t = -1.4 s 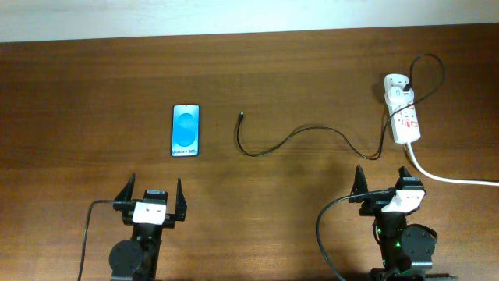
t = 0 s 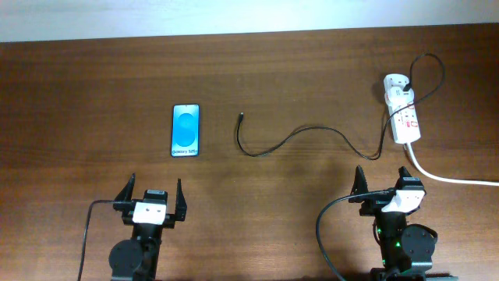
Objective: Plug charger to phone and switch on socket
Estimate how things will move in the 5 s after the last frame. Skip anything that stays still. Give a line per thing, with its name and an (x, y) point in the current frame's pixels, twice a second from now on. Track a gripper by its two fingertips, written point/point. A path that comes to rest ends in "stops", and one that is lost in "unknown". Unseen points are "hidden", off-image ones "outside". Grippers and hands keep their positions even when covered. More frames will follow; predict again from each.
robot's left gripper: (134, 177)/(177, 181) (134, 177)/(177, 181) (132, 175)/(176, 178) (138, 117)/(184, 128) (177, 118)/(210, 124) (162, 120)/(198, 116) (169, 123)/(202, 125) (173, 134)/(207, 133) (170, 129)/(204, 128) (168, 126)/(201, 128) (175, 133)/(203, 130)

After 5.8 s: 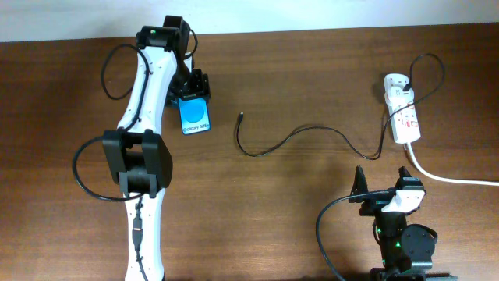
blue-screen Galaxy smartphone: (193, 105) (213, 112) (226, 110) (232, 104) (236, 100) (240, 95) (244, 109) (258, 128) (273, 138) (305, 109) (342, 72)
robot's left gripper: (180, 107)/(206, 101) (206, 122)/(226, 103) (227, 121)/(241, 96) (227, 118)/(237, 91) (230, 116)/(239, 88) (236, 109)/(244, 80) (228, 126)/(242, 102) (248, 138)/(265, 116) (265, 146)/(283, 125) (272, 130)/(272, 130) (303, 87)/(314, 72)
robot's right gripper: (360, 167)/(400, 167) (360, 167)/(400, 167) (360, 167)/(400, 167) (354, 167)/(389, 171) (325, 142)/(354, 146) (317, 145)/(342, 150) (285, 129)/(306, 137) (269, 128)/(286, 139) (277, 138)/(280, 141) (297, 135)/(297, 136) (342, 76)/(342, 77)

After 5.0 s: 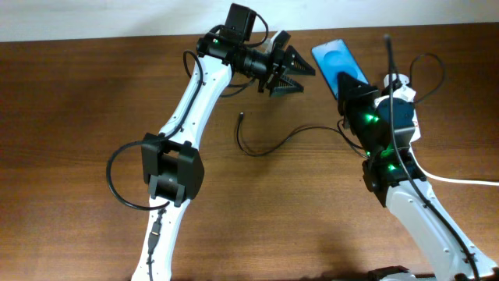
blue-screen Galaxy smartphone: (342, 72) (329, 72) (328, 71) (329, 70) (283, 56) (220, 55) (172, 67) (157, 69) (153, 70) (160, 70) (191, 65)
black charger cable: (348, 140) (348, 140) (348, 140) (348, 140) (348, 140) (348, 140) (348, 140) (348, 140) (348, 140) (358, 144) (368, 148)
robot's left gripper: (303, 87)/(314, 72) (313, 69)/(322, 51) (327, 67)/(329, 63) (329, 64)/(329, 63) (306, 50)/(306, 49) (215, 59)/(215, 59) (169, 64)/(170, 64) (156, 71)/(156, 71) (156, 72)/(156, 71) (155, 73)/(156, 72) (199, 69)/(199, 69)
robot's right gripper: (342, 76)/(342, 77) (324, 76)/(324, 76) (326, 71)/(326, 71) (329, 69)/(327, 73) (324, 65)/(321, 76) (280, 126)/(305, 131) (257, 90)/(272, 92) (236, 121)/(244, 124) (237, 124)/(239, 124) (254, 105)/(254, 105) (313, 106)/(314, 106)

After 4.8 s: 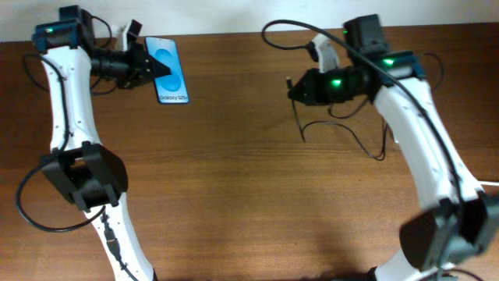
blue-screen Galaxy smartphone: (167, 70) (227, 56) (228, 41) (238, 42) (239, 42) (244, 44) stops
black charger cable: (368, 148) (368, 148) (346, 126) stops
robot's left gripper: (171, 72)/(172, 72) (228, 57)/(228, 57) (230, 42)/(230, 42) (238, 42)/(238, 42) (241, 43)/(241, 43) (245, 44)/(245, 43) (245, 44)/(245, 43) (245, 44)/(245, 44) (247, 45)/(247, 44) stops
robot's right gripper: (293, 94)/(293, 94) (296, 126)/(296, 126) (247, 112)/(248, 112) (245, 103)/(246, 103) (243, 106)/(243, 106) (244, 105)/(244, 105) stops

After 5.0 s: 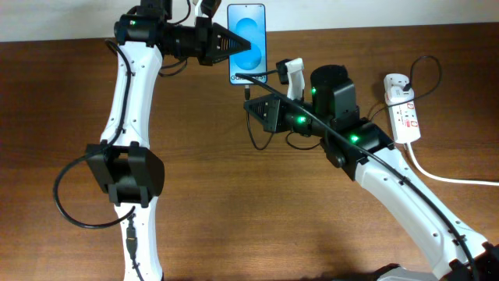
blue-screen Galaxy smartphone: (247, 44) (246, 43) (246, 43) (247, 44) (249, 44) (251, 45) (256, 48) (245, 73) (235, 98) (227, 108) (224, 109)
black charger cable: (344, 125) (344, 124) (344, 124) (345, 123) (345, 123) (345, 124) (346, 125) (341, 132) (336, 139) (333, 142) (333, 142)
robot's left gripper: (249, 45)/(249, 45) (249, 45)/(249, 45) (248, 45)/(248, 44) (248, 45)/(248, 44) (251, 46)/(251, 46) (251, 46)/(251, 46) (257, 50)/(257, 50) (244, 73)/(244, 73) (236, 107)/(236, 107) (228, 110)/(229, 110) (224, 111)/(225, 111)
robot's right gripper: (248, 103)/(248, 103) (249, 102)/(250, 102) (250, 100)/(251, 100) (251, 100)/(251, 100) (251, 99)/(251, 99) (250, 98)/(250, 98) (254, 93)/(261, 92) (265, 103)/(282, 104) (271, 121)/(290, 122) stops

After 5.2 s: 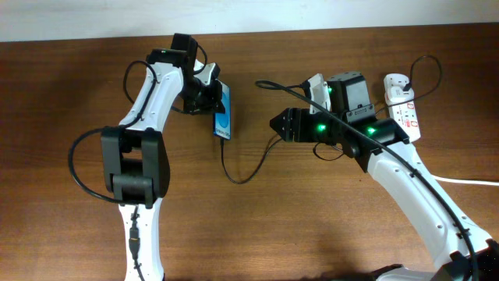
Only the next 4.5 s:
blue-screen Galaxy smartphone: (222, 109) (221, 119) (224, 121) stops
robot's left gripper: (223, 111)/(223, 111) (223, 121)/(223, 121) (219, 123)/(228, 120) (205, 124)/(219, 122) (162, 67)/(187, 63) (140, 59)/(186, 53) stops
robot's right gripper: (273, 123)/(293, 123) (273, 124)/(293, 124) (273, 125)/(293, 126) (273, 128)/(295, 129) (341, 100)/(372, 107) (440, 101)/(469, 120) (425, 105)/(451, 122) (412, 103)/(436, 119) (411, 103)/(435, 120) (408, 107)/(433, 123)

